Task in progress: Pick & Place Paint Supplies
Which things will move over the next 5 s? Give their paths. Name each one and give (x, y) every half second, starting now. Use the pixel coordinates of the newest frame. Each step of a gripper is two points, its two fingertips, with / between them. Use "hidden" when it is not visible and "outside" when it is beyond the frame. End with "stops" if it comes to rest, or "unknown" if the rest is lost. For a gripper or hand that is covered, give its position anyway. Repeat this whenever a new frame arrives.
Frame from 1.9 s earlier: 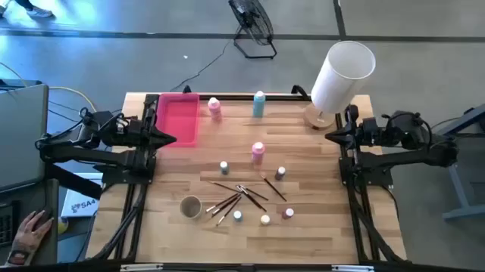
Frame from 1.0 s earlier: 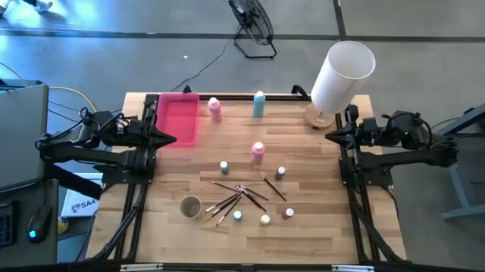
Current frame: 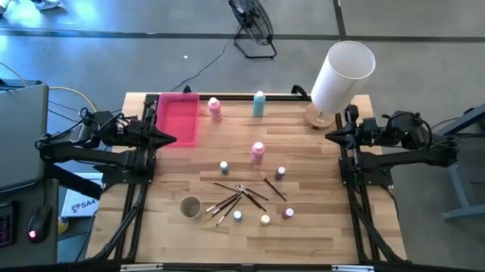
robot's right gripper: (324, 137)/(324, 136) (324, 137)/(324, 136) (324, 137)/(324, 136) (324, 137)/(324, 136) (324, 136)/(324, 136) (324, 136)/(324, 136) (324, 135)/(324, 135) (324, 134)/(324, 134) (325, 135)/(325, 134) (324, 137)/(324, 137) (324, 127)/(324, 127)

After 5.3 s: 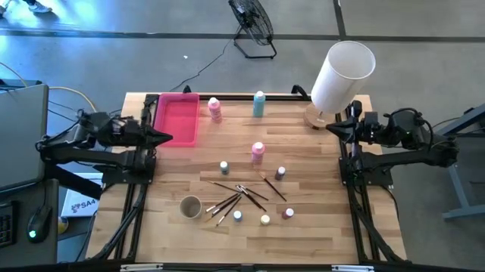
robot's left gripper: (172, 137)/(172, 137) (154, 137)/(154, 137) (164, 142)/(164, 142) (170, 146)/(170, 146) (180, 151)/(180, 151) (184, 161)/(184, 161) stops
robot's right gripper: (325, 127)/(325, 127) (336, 129)/(336, 129) (330, 133)/(330, 133) (317, 139)/(317, 139) (311, 144)/(311, 144) (305, 150)/(305, 150) (304, 152)/(304, 152) (304, 152)/(304, 152) (305, 147)/(305, 147) stops

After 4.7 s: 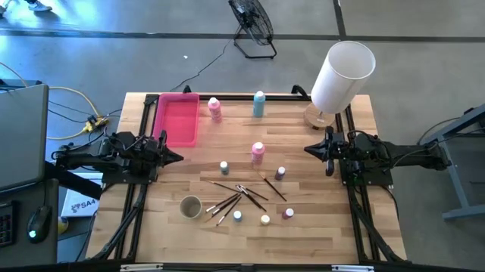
robot's left gripper: (184, 159)/(184, 159) (184, 158)/(184, 158) (184, 156)/(184, 156) (184, 141)/(184, 141) (188, 138)/(188, 138) (191, 133)/(191, 133) (199, 137)/(199, 137) (199, 126)/(199, 126) (195, 117)/(195, 117) (191, 112)/(191, 112) (187, 107)/(192, 114)
robot's right gripper: (305, 149)/(305, 149) (306, 144)/(306, 144) (306, 147)/(306, 147) (304, 145)/(304, 145) (300, 142)/(300, 142) stops

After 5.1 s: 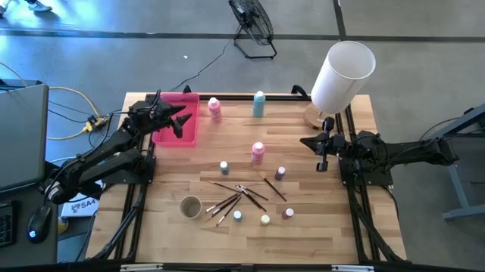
robot's left gripper: (187, 108)/(192, 115) (194, 106)/(198, 114) (205, 103)/(209, 111) (211, 97)/(215, 105) (213, 96)/(217, 104) (213, 96)/(217, 104) (214, 96)/(219, 104) stops

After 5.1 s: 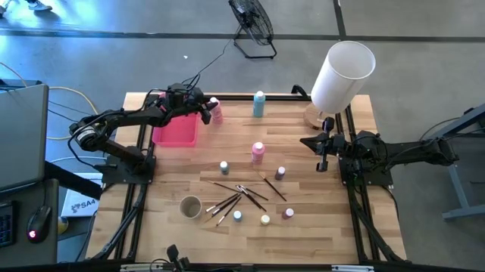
pink paint bottle: (216, 110) (203, 102) (189, 93) (177, 94) (173, 95) (175, 97) (181, 99) (187, 98) stops
robot's left gripper: (216, 99)/(218, 104) (210, 92)/(213, 97) (184, 81)/(189, 86) (169, 82)/(175, 85) (169, 84)/(175, 86) (171, 85)/(177, 87) (178, 85)/(184, 86) (185, 86)/(191, 87) (187, 86)/(192, 88) stops

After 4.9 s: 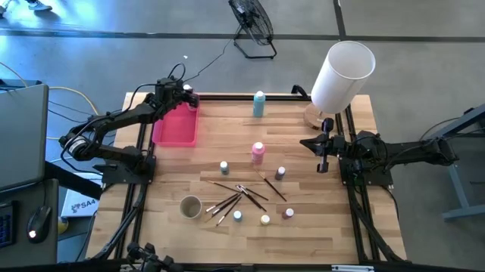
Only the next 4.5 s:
robot's left gripper: (186, 87)/(194, 89) (185, 87)/(196, 90) (185, 86)/(196, 90) (185, 87)/(196, 90) (181, 84)/(192, 88) (184, 92)/(192, 98) (189, 98)/(195, 104) (205, 100)/(210, 110) stops
robot's right gripper: (300, 142)/(300, 141) (300, 142)/(300, 142) (300, 142)/(300, 142) (300, 142)/(300, 142) (299, 142)/(299, 142) (299, 142)/(299, 142) (299, 142)/(299, 142) (299, 142)/(299, 142) (299, 143)/(299, 143) (301, 155)/(301, 155)

